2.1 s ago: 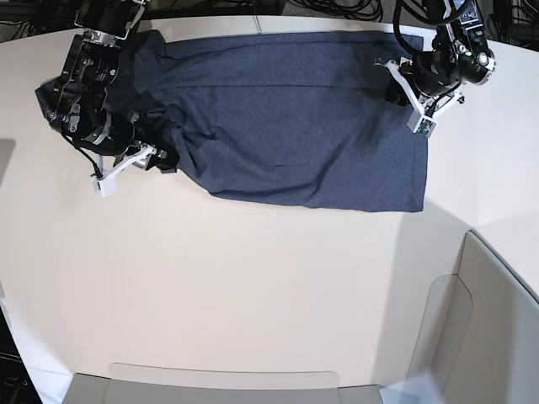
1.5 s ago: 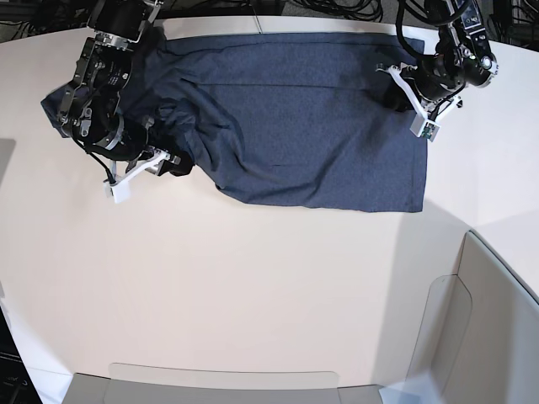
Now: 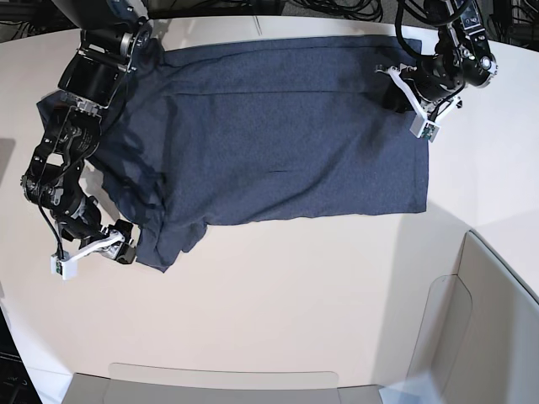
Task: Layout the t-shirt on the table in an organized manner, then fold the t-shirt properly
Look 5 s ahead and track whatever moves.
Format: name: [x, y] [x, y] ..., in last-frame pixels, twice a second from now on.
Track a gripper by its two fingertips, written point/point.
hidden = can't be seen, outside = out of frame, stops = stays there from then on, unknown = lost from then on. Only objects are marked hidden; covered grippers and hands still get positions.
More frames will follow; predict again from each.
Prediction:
navy blue t-shirt: [249, 135] [249, 135] [249, 135] [250, 137] [256, 149] [261, 152] [259, 153] [259, 153] [260, 155] [260, 160] [248, 149]
robot's right gripper: [134, 251]/[111, 241] [144, 258]/[129, 245] [146, 273]/[131, 255] [170, 272]/[159, 251] [213, 286]/[211, 285] [178, 239]/[176, 238] [180, 268]/[160, 259] [118, 215]/[103, 207] [116, 184]/[110, 181] [115, 184]/[113, 183] [93, 130]/[93, 130]

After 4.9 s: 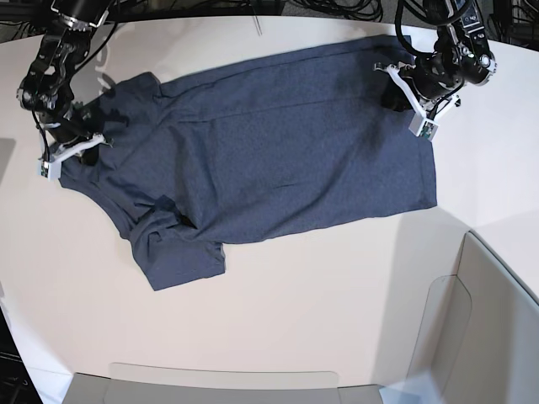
navy blue t-shirt: [253, 154] [227, 130] stops
robot's left gripper: [390, 97]/[384, 95] [390, 96]/[384, 94] [391, 97]/[385, 95] [391, 97]/[385, 95] [392, 97]/[386, 95] [444, 116]/[437, 116] [450, 174]/[436, 175] [439, 183]/[430, 190] [422, 196]/[415, 203] [401, 194]/[393, 199] [396, 192]/[396, 193]
robot's right gripper: [97, 145]/[97, 145] [43, 116]/[42, 116] [94, 184]/[94, 184] [124, 190]/[123, 190] [94, 229]/[94, 229] [87, 230]/[86, 230] [94, 256]/[88, 252] [109, 274]/[103, 269] [118, 253]/[112, 248] [119, 252]/[114, 248] [145, 286]/[132, 277]

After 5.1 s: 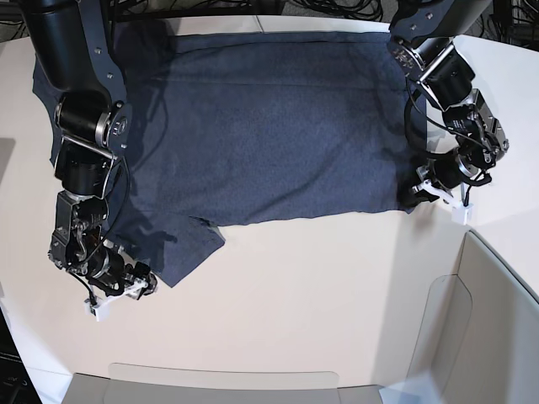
navy blue t-shirt: [229, 129] [229, 129] [230, 129] [227, 133] [224, 132] [220, 119] [215, 114] [215, 109] [216, 106] stops
robot's left gripper: [396, 191]/[396, 191] [396, 186]/[395, 186] [396, 185]/[395, 186] [417, 196]/[416, 196] [408, 187]/[407, 187] [407, 157]/[406, 157] [406, 149]/[405, 149] [412, 149]/[411, 149] [411, 136]/[408, 135] [415, 133]/[406, 130] [440, 131]/[429, 129]
robot's right gripper: [155, 282]/[139, 273] [156, 257]/[140, 250] [160, 246]/[159, 246] [124, 272]/[123, 272] [120, 229]/[119, 229] [101, 181]/[101, 181] [108, 141]/[107, 141] [108, 127]/[107, 127] [93, 128]/[92, 128] [101, 119]/[97, 119] [105, 120]/[94, 119]

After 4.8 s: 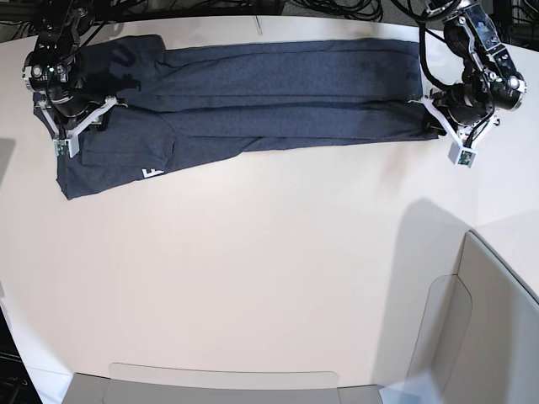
navy blue t-shirt: [219, 104] [220, 104] [220, 104] [220, 104] [220, 104] [220, 104] [216, 111] [186, 111] [168, 110] stops
robot's left gripper: [434, 132]/[426, 130] [443, 131]/[427, 127] [466, 123]/[450, 124] [445, 101]/[435, 105] [421, 100]/[412, 102] [408, 101]/[399, 103] [399, 132]/[397, 132] [293, 120]/[291, 119] [239, 114]/[238, 112] [213, 113]/[212, 111] [213, 128]/[203, 111]
robot's right gripper: [105, 120]/[94, 119] [100, 125]/[89, 124] [91, 147]/[80, 145] [89, 171]/[77, 169] [87, 178]/[76, 175] [88, 177]/[76, 174] [58, 215]/[46, 212] outside [6, 128]/outside [18, 121]/[10, 114] [24, 119]/[16, 112]

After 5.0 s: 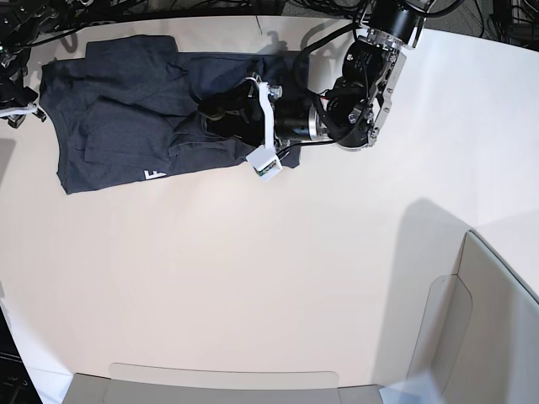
robot's left gripper: [213, 128]/[203, 111] [205, 117]/[205, 117] [242, 133]/[241, 133] [249, 146]/[249, 146] [249, 132]/[249, 132] [264, 135]/[263, 135] [245, 109]/[245, 109] [212, 87]/[212, 87] [211, 129]/[210, 128] [204, 145]/[203, 145] [227, 122]/[226, 122]
robot's right gripper: [24, 119]/[16, 112] [24, 120]/[16, 113] [25, 119]/[17, 112] [36, 113]/[28, 106] [36, 113]/[28, 106] [36, 113]/[28, 106] [36, 113]/[28, 106] [41, 116]/[33, 110] [41, 116]/[33, 110] [41, 117]/[33, 111] [33, 142]/[22, 138]

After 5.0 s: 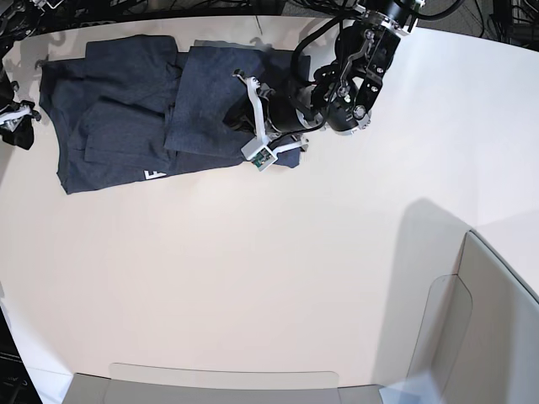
navy blue t-shirt: [167, 108] [167, 108] [167, 108] [169, 108] [172, 107] [186, 106] [208, 106] [230, 106] [237, 112] [239, 118] [240, 119]
robot's left gripper: [227, 122]/[226, 122] [235, 117]/[234, 117] [234, 117]/[234, 117] [233, 117]/[233, 117] [270, 121]/[269, 121] [318, 97]/[318, 97] [315, 101]/[314, 101] [310, 100]/[310, 99] [295, 98]/[295, 97] stops
robot's right gripper: [33, 142]/[22, 138] [57, 133]/[52, 124] [70, 137]/[65, 129] [90, 134]/[84, 129] [89, 132]/[88, 132] [130, 118]/[129, 119] [154, 124]/[152, 125] [230, 113]/[228, 115] [251, 129]/[250, 130] [262, 124]/[260, 126] [274, 128]/[264, 139]

